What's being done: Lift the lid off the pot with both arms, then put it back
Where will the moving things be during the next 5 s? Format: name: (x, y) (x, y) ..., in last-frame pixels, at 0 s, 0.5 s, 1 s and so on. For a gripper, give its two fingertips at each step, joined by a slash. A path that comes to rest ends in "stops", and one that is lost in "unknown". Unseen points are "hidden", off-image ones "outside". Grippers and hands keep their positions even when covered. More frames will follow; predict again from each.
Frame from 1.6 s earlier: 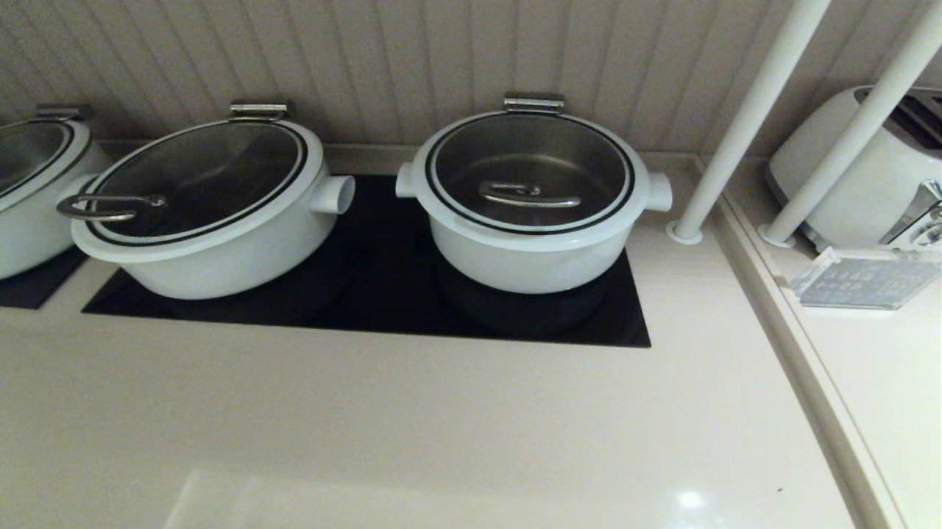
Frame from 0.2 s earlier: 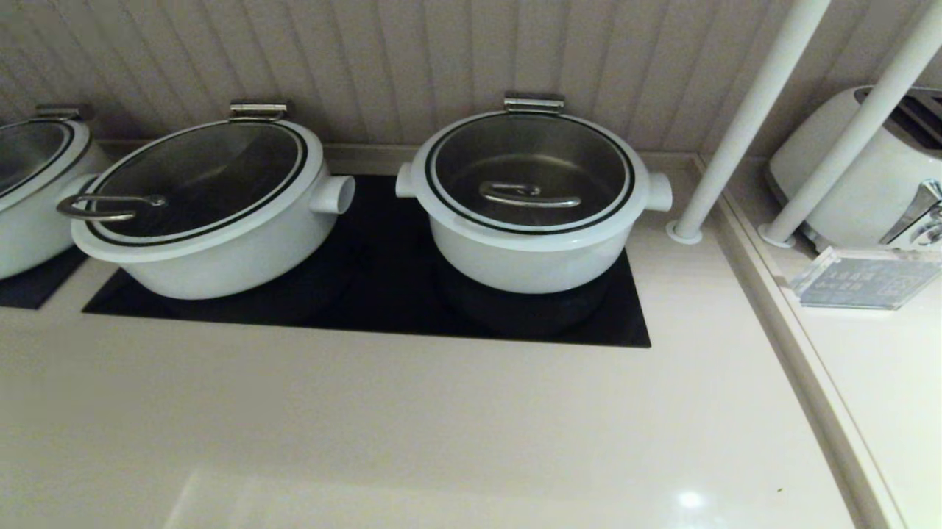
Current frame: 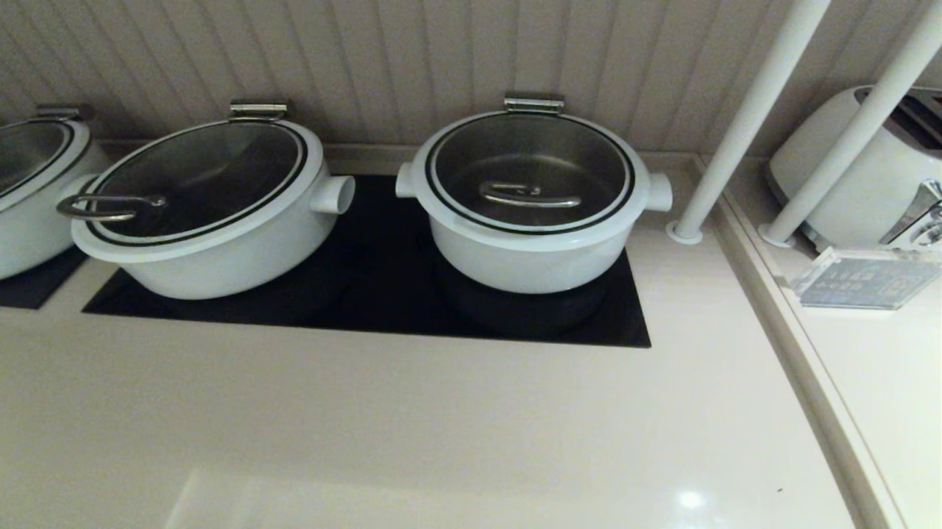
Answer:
robot's right gripper: outside outside outside (787, 335)/(786, 330) (608, 290)/(609, 287) (548, 282)/(550, 280) (525, 265)/(527, 263) (523, 241)/(525, 239) (521, 236)/(523, 234) (522, 231)/(524, 230) (526, 206)/(529, 204)

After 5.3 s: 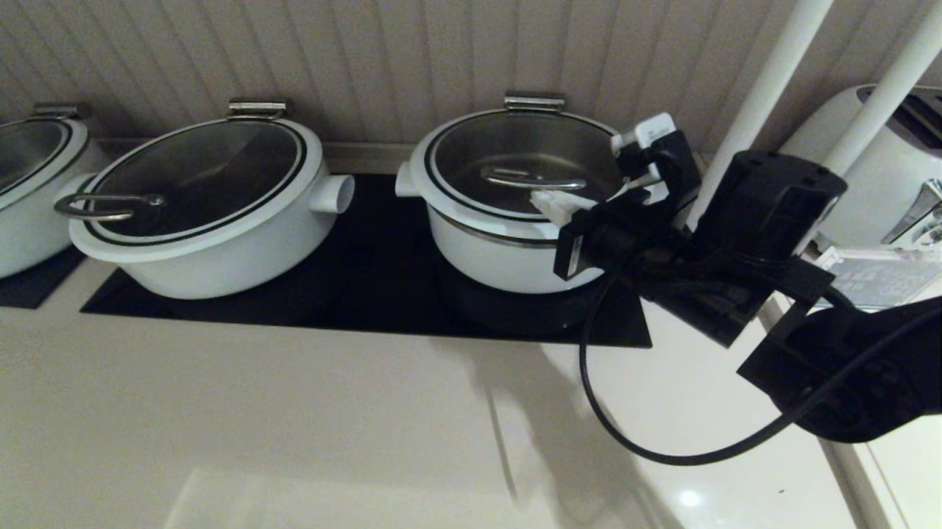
white-rimmed glass pot lid: (531, 170) (531, 167) (533, 161) (534, 154) (534, 150) stops
robot's left gripper: outside outside outside (20, 164)/(23, 166) (262, 209)/(264, 210) (365, 272)/(367, 274) (419, 264)/(421, 266) (448, 231)/(450, 232) (469, 212)/(471, 213) (475, 191)/(477, 192) (469, 171)/(471, 172)
robot's right gripper: (527, 201)/(529, 200) (528, 196)/(530, 194) (527, 176)/(529, 175) (529, 151)/(532, 150) (525, 141)/(528, 140) stops

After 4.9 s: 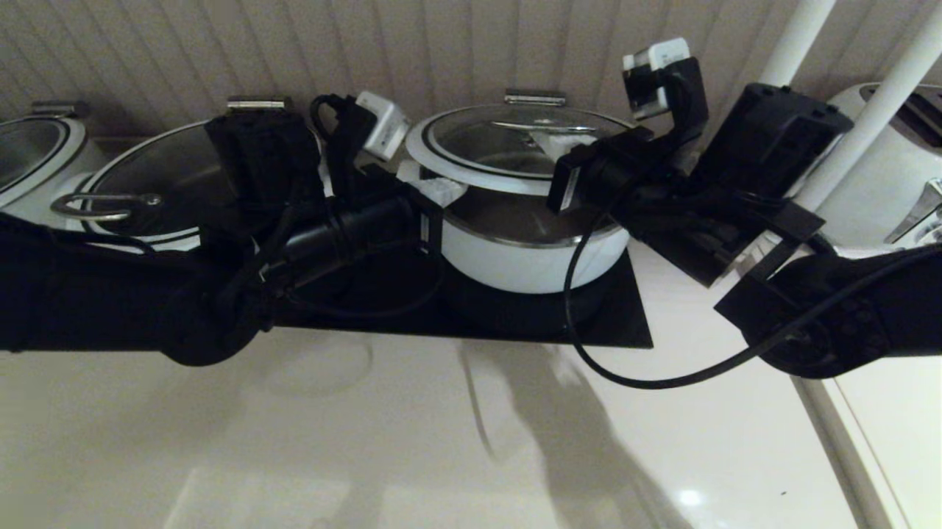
robot's right gripper: (525, 134)/(527, 133) (529, 133)/(532, 132) (532, 142)/(535, 141) (535, 162)/(537, 160) (546, 165)/(549, 164) (569, 173)/(572, 171) (607, 209)/(609, 207) (626, 246)/(628, 244) (614, 271)/(617, 269) (588, 277)/(591, 276) (602, 240)/(604, 238)

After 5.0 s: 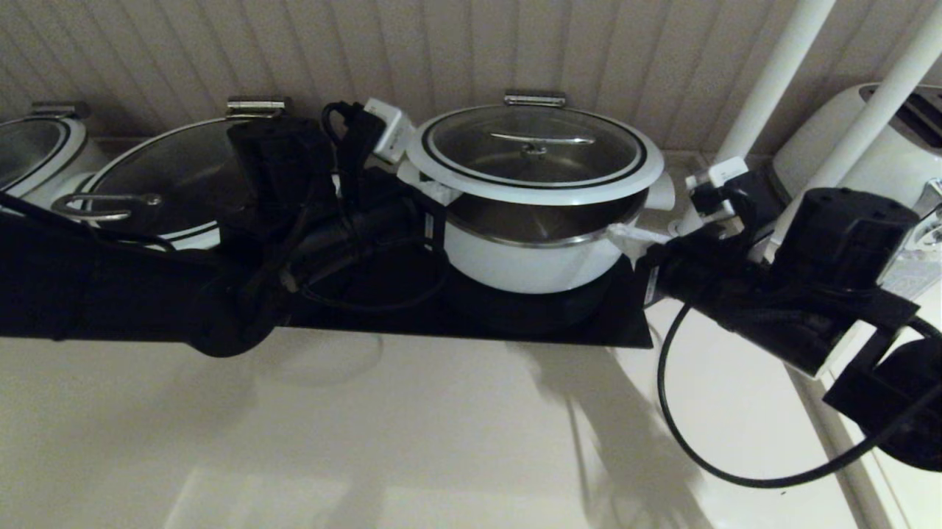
robot's left gripper: (466, 172)/(468, 173) (467, 175)/(469, 176) (467, 175)/(469, 176) (462, 194)/(465, 195) (419, 241)/(421, 242) (322, 294)/(325, 296) (234, 366)/(236, 367) (184, 447)/(187, 447) outside outside outside
robot's right gripper: (602, 240)/(604, 238) (602, 219)/(605, 218) (599, 198)/(601, 197) (597, 187)/(600, 186) (597, 184)/(600, 183) (597, 175)/(600, 174) (600, 174)/(602, 173) (600, 174)/(603, 173) (604, 168)/(607, 167) stops

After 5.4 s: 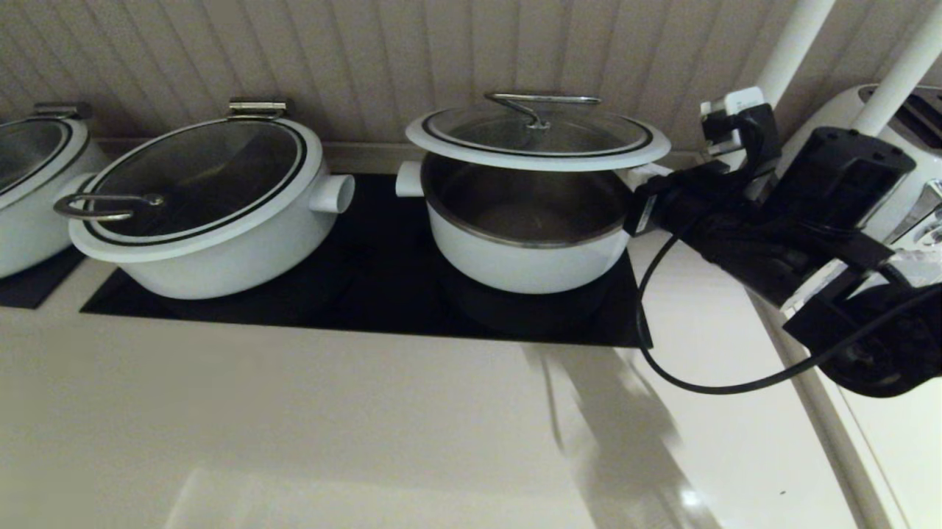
white-rimmed glass pot lid: (537, 137) (537, 137) (537, 137) (538, 135) (539, 125) (541, 114) (542, 106) (543, 97) (543, 83) (544, 70) (545, 57)
robot's right gripper: (607, 164)/(610, 163) (607, 164)/(609, 164) (608, 164)/(610, 163) (608, 163)/(611, 162) (616, 148)/(619, 147) (625, 137)/(627, 136) (628, 121)/(631, 120) (632, 111)/(635, 110) (637, 88)/(640, 87) (644, 69)/(647, 69) (668, 53)/(671, 52)

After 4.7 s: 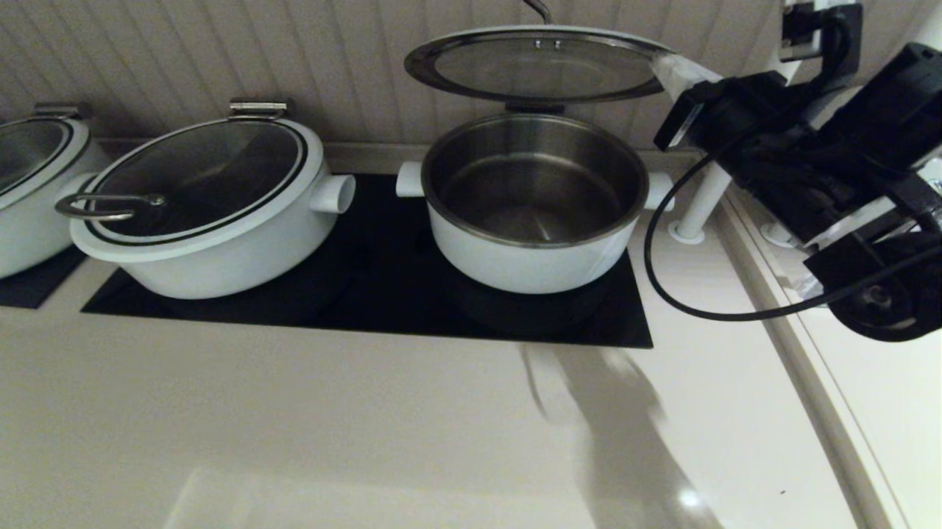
white-rimmed glass pot lid: (545, 65) (546, 54) (543, 91) (543, 94) (543, 93) (543, 93) (543, 90) (544, 84) (544, 79) (545, 64) (547, 43)
robot's right gripper: (654, 62)/(657, 62) (681, 35)/(684, 35) (679, 30)/(683, 30) (691, 18)/(694, 17) (706, 80)/(709, 79) (694, 161)/(697, 160) (656, 156)/(659, 156) (639, 124)/(642, 123) (634, 99)/(637, 99) (642, 62)/(644, 61) (650, 28)/(653, 27)

